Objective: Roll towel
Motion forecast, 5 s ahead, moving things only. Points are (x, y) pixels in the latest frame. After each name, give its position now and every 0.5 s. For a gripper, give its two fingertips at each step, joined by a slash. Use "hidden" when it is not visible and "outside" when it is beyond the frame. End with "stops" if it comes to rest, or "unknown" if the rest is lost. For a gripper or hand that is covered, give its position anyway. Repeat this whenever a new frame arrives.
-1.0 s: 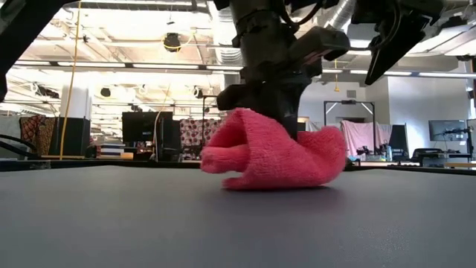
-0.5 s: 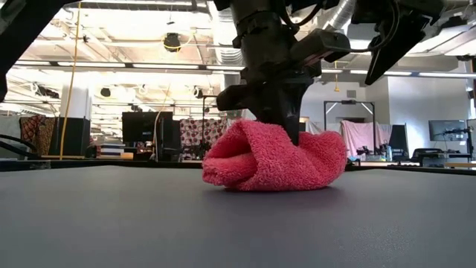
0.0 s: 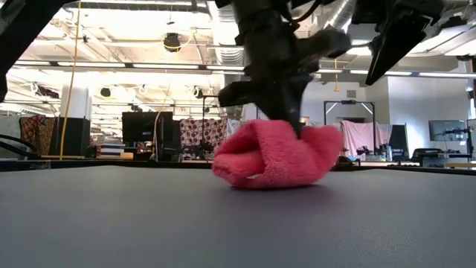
pink towel: (277, 154) (242, 159) (177, 94) (130, 106) (82, 118) (51, 131) (83, 146) (115, 162) (137, 160) (142, 160) (142, 160)
left gripper: (300, 146)/(292, 144) (259, 146)/(251, 144) (187, 77)/(180, 75) (139, 88)/(131, 86) (90, 98)/(81, 96) (60, 110)/(50, 108) (107, 129)/(93, 127) (155, 148)/(135, 145) (209, 102)/(185, 120) (232, 76)/(210, 99) (199, 24)/(182, 46)
right gripper: (366, 84)/(370, 85) (373, 86)/(376, 87) (373, 86)/(376, 87) (370, 87)/(374, 88) (367, 87)/(371, 88) (365, 87)/(369, 89) (366, 88)/(370, 89) (367, 88)/(370, 89) (365, 87)/(369, 88) (365, 86)/(369, 88) (369, 42)/(368, 53)

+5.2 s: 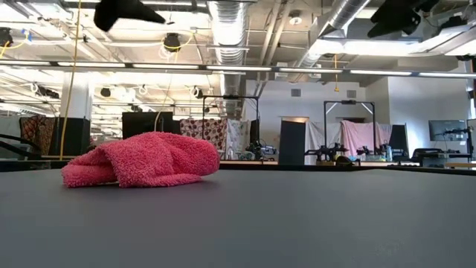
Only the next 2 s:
left gripper: (181, 0)/(166, 21) (145, 31)/(138, 52) (117, 62)/(115, 82) (90, 19)/(108, 42) (90, 15)/(112, 39)
right gripper: (370, 19)/(367, 36) (382, 28)/(379, 47) (392, 39)/(390, 59) (392, 24)/(385, 43) (381, 48)/(371, 64)

